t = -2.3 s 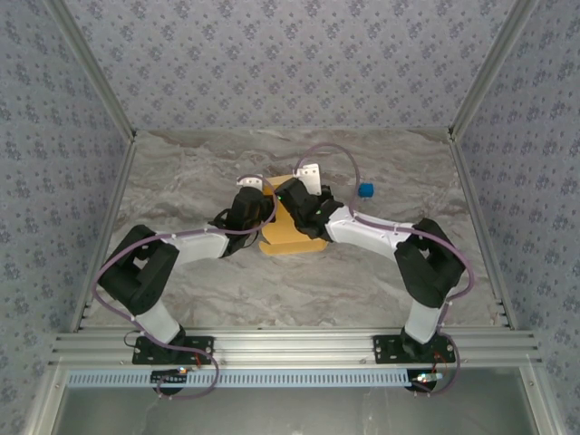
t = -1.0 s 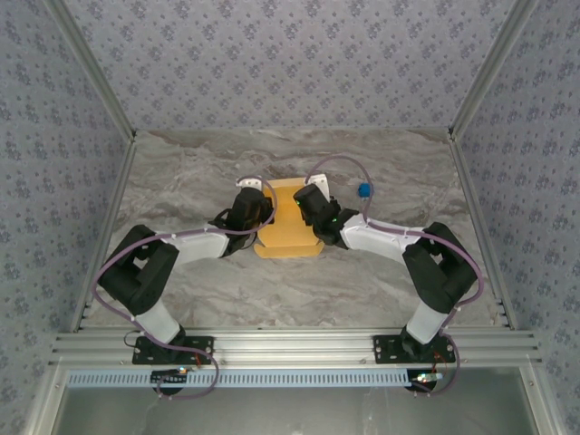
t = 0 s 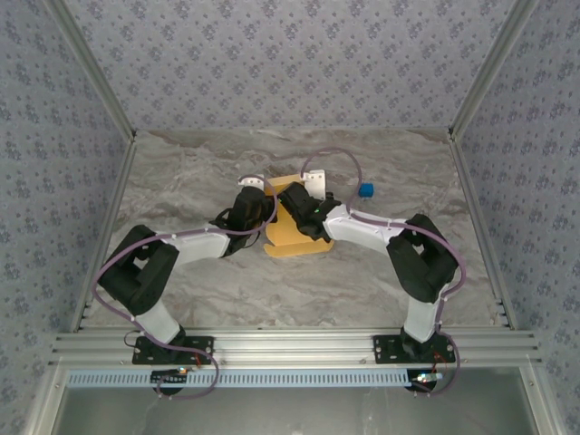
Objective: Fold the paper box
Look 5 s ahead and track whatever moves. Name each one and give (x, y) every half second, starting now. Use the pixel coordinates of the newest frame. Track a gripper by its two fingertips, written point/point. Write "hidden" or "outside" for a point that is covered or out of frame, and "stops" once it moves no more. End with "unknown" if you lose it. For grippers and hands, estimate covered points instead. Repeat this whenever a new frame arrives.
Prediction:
orange paper box: (294, 216) (291, 215) (289, 215) (283, 216) (274, 219) (263, 227) (261, 235) (266, 235) (270, 234) stops
robot's left gripper: (268, 198)/(270, 198) (266, 198)/(267, 198) (264, 197)/(265, 197) (263, 198)/(264, 198) (259, 204)/(260, 204) (248, 213)/(249, 214) (243, 233)/(244, 233) (252, 226)/(256, 228) (261, 203)/(271, 210) (219, 171)/(234, 174) (198, 232)/(212, 228)
robot's right gripper: (323, 196)/(328, 196) (318, 200)/(329, 198) (307, 200)/(328, 197) (309, 198)/(331, 192) (326, 192)/(348, 186) (326, 201)/(348, 195) (329, 207)/(351, 202) (333, 215)/(354, 210) (331, 220)/(352, 215) (308, 225)/(327, 218) (302, 239)/(320, 232)

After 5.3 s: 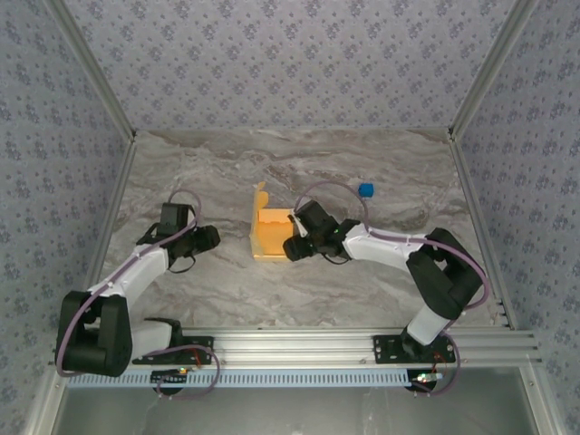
orange paper box: (272, 229) (272, 229) (274, 229) (278, 228) (282, 226) (285, 227) (286, 230) (286, 230) (286, 229) (287, 226) (285, 217)
robot's left gripper: (202, 242)/(215, 237) (204, 243)/(218, 239) (205, 243)/(218, 239) (206, 242)/(220, 238) (210, 243)/(223, 239) (218, 244)/(231, 242) stops
robot's right gripper: (290, 248)/(307, 240) (295, 224)/(310, 219) (281, 209)/(293, 203) (283, 216)/(288, 212) (299, 222)/(302, 220) (311, 232)/(319, 228) (305, 225)/(317, 218) (303, 228)/(310, 223) (300, 221)/(306, 217) (303, 222)/(305, 220) (309, 222)/(311, 221)

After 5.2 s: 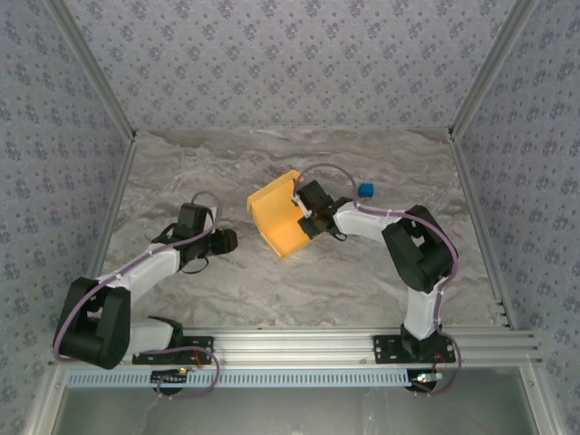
robot's left gripper: (221, 242)/(234, 240) (222, 242)/(235, 240) (223, 242)/(236, 240) (224, 225)/(239, 223) (223, 224)/(238, 222) (221, 225)/(236, 223) (229, 223)/(249, 222) (245, 226)/(263, 230) stops
robot's right gripper: (312, 222)/(314, 221) (314, 222)/(318, 220) (307, 222)/(320, 217) (313, 216)/(329, 211) (307, 223)/(322, 220) (308, 230)/(323, 227) (356, 189)/(381, 190) (359, 186)/(382, 186) (358, 188)/(375, 188) (358, 191)/(372, 190) (356, 194)/(368, 193)

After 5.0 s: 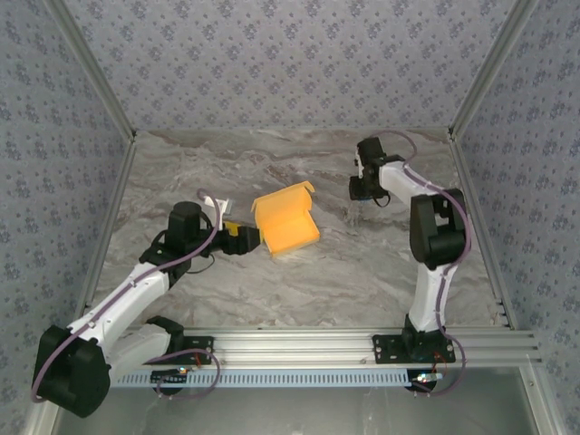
small blue cube: (362, 193) hidden hidden hidden hidden (289, 233) (289, 233) (289, 233) (287, 230) (283, 222) (282, 219)
robot's left gripper: (243, 228)/(262, 232) (226, 232)/(250, 233) (219, 236)/(244, 236) (219, 237)/(243, 237) (218, 235)/(243, 235) (232, 229)/(253, 230) (247, 222)/(261, 223) (258, 213)/(264, 213) (257, 210)/(259, 210) (255, 208)/(255, 208) (259, 202)/(259, 202)
robot's right gripper: (356, 194)/(368, 193) (312, 224)/(324, 220) (283, 233)/(295, 228) (282, 234)/(297, 228) (284, 225)/(305, 217) (316, 203)/(336, 195) (311, 201)/(321, 196) (306, 198)/(312, 194) (304, 193)/(306, 192) (304, 196)/(306, 196) (308, 197)/(310, 197)

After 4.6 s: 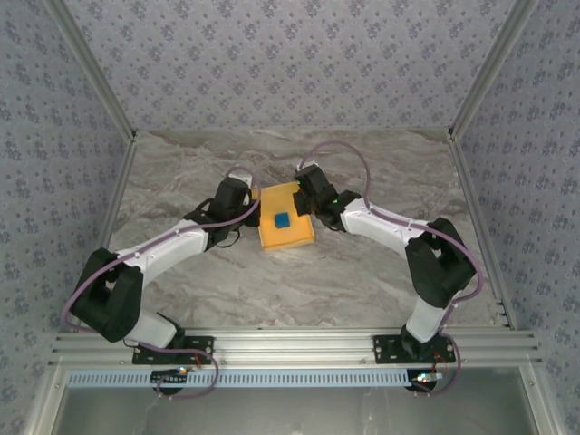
orange paper box: (284, 216) (284, 216) (284, 217) (283, 223) (281, 229) (280, 232) (279, 234) (279, 235) (281, 234) stops
robot's left gripper: (255, 206)/(255, 206) (259, 202)/(260, 202) (259, 204)/(259, 204) (257, 211)/(257, 211) (255, 217)/(255, 217) (254, 220)/(254, 220) (253, 224)/(253, 224) (251, 226)/(251, 226) (249, 226)/(249, 226) (253, 226)/(253, 226) (255, 226)/(255, 226)
robot's right gripper: (305, 195)/(306, 194) (309, 197)/(310, 197) (308, 201)/(310, 201) (307, 207)/(309, 207) (306, 214)/(308, 214) (305, 219)/(308, 219) (304, 226)/(309, 227) (301, 228)/(315, 229) (299, 234)/(320, 233) (310, 214)/(334, 211) (299, 197)/(320, 195)

